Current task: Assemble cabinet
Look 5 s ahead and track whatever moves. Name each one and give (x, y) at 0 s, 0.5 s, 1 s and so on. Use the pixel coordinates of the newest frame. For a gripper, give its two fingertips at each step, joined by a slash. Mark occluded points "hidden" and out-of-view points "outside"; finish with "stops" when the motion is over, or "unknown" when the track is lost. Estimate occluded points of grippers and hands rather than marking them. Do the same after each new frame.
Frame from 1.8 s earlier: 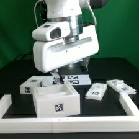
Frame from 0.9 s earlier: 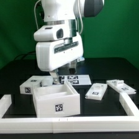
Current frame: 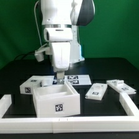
white cabinet body: (56, 99) (56, 99) (55, 99) (54, 99) (53, 99) (52, 99) (62, 101) (74, 103) (79, 104) (94, 105) (106, 105)
gripper: (60, 83)/(57, 78) (60, 84)/(56, 79) (61, 89)/(57, 82) (60, 93)/(58, 88) (59, 91)/(59, 90) (59, 90)/(59, 90) (68, 93)/(67, 93) (87, 96)/(87, 95) (90, 96)/(90, 96) (104, 97)/(104, 97) (112, 97)/(112, 96)

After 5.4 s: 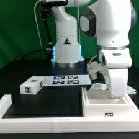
white cabinet door with handle: (121, 87) (121, 87) (121, 87) (121, 87) (121, 87) (121, 87) (121, 87) (121, 87) (119, 86) (112, 83) (105, 80)
gripper: (112, 98)/(111, 95) (112, 100)/(107, 90) (113, 82)/(108, 74) (119, 82)/(114, 75) (120, 82)/(113, 75) (125, 84)/(116, 78) (123, 87)/(116, 81) (119, 85)/(118, 84) (119, 85)/(118, 84) (106, 77)/(105, 76) (104, 78)/(103, 77)

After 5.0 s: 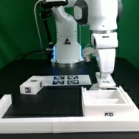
white cabinet door with handle: (105, 80) (106, 80) (108, 81) (108, 81) (108, 82) (110, 85) (111, 90) (113, 93) (114, 95) (114, 96) (114, 96)
gripper: (104, 78)/(103, 77) (105, 78)/(105, 77) (106, 78)/(106, 77) (105, 79)/(105, 78) (107, 80)/(106, 79) (109, 82)/(108, 81) (109, 87)/(109, 86) (110, 89)/(110, 88) (112, 95)/(112, 94) (112, 95)/(111, 94) (106, 88)/(105, 80)

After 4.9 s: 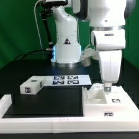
white cabinet door with handle: (97, 91) (97, 91) (97, 91) (97, 91) (97, 91) (97, 91) (97, 91) (96, 89) (94, 84) (91, 82) (91, 81)
gripper: (108, 91)/(106, 83) (99, 79)/(102, 72) (97, 81)/(101, 74) (94, 83)/(100, 75) (95, 88)/(100, 80) (95, 92)/(100, 84) (98, 89)/(99, 87) (98, 89)/(99, 88) (95, 81)/(95, 80) (92, 79)/(92, 79) (90, 79)/(90, 78)

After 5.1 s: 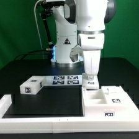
white cabinet door with handle: (90, 81) (91, 81) (91, 82) (91, 82) (92, 82) (92, 81) (93, 81) (93, 83) (93, 84) (93, 85) (94, 88)
gripper: (91, 79)/(91, 78) (91, 79)/(91, 78) (91, 79)/(91, 78) (91, 80)/(91, 79) (92, 79)/(92, 79) (92, 78)/(92, 77) (94, 78)/(94, 78) (93, 81)/(93, 80) (94, 82)/(94, 81) (93, 83)/(93, 82) (93, 83)/(93, 83)

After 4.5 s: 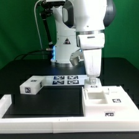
white cabinet door with handle: (93, 85) (94, 88) (95, 90) (96, 93) (96, 96) stops
gripper: (93, 83)/(93, 82) (93, 83)/(93, 83) (95, 88)/(94, 87) (95, 91)/(95, 90) (96, 94)/(96, 93) (96, 95)/(96, 93) (97, 95)/(95, 88) (94, 82)/(96, 77) (91, 77)/(97, 73) (87, 77)/(101, 73) (84, 77)/(104, 73)

